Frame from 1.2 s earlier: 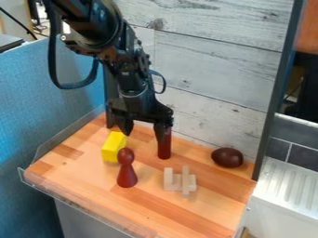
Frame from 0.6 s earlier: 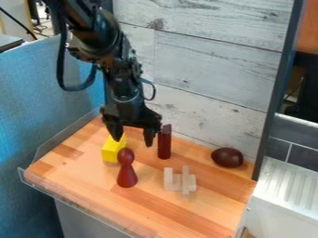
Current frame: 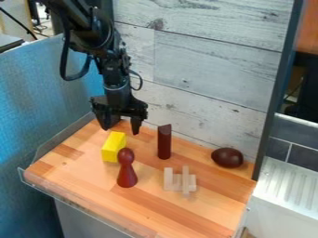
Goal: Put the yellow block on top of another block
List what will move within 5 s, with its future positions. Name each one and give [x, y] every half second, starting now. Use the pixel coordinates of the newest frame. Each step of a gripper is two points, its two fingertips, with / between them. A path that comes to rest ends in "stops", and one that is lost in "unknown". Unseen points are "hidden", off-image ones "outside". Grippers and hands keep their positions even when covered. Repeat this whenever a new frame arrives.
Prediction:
yellow block: [114, 147] [114, 147] [114, 147] [114, 147] [114, 140] [123, 125] [155, 134] [185, 155] [199, 169] [195, 170] [191, 171]
black robot gripper: [105, 130]/[136, 135] [98, 135]/[126, 142] [96, 140]/[124, 146] [95, 145]/[122, 151] [102, 140]/[123, 144] [112, 125]/[134, 128] [143, 134]/[166, 138] [173, 155]/[197, 159] [187, 169]/[211, 172] [183, 171]/[206, 173] [179, 171]/[202, 173]

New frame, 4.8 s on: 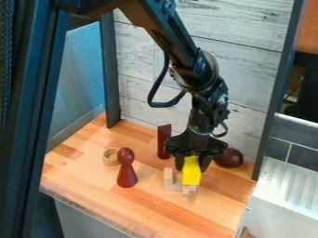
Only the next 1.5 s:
yellow block: [191, 170] [189, 172] [188, 174] [186, 176]
thin wooden plank: [185, 181] [185, 182] [184, 185] [183, 188]
black robot gripper: [179, 171]/[203, 172] [177, 172]/[201, 174] [174, 175]/[199, 177] [171, 178]/[198, 180]

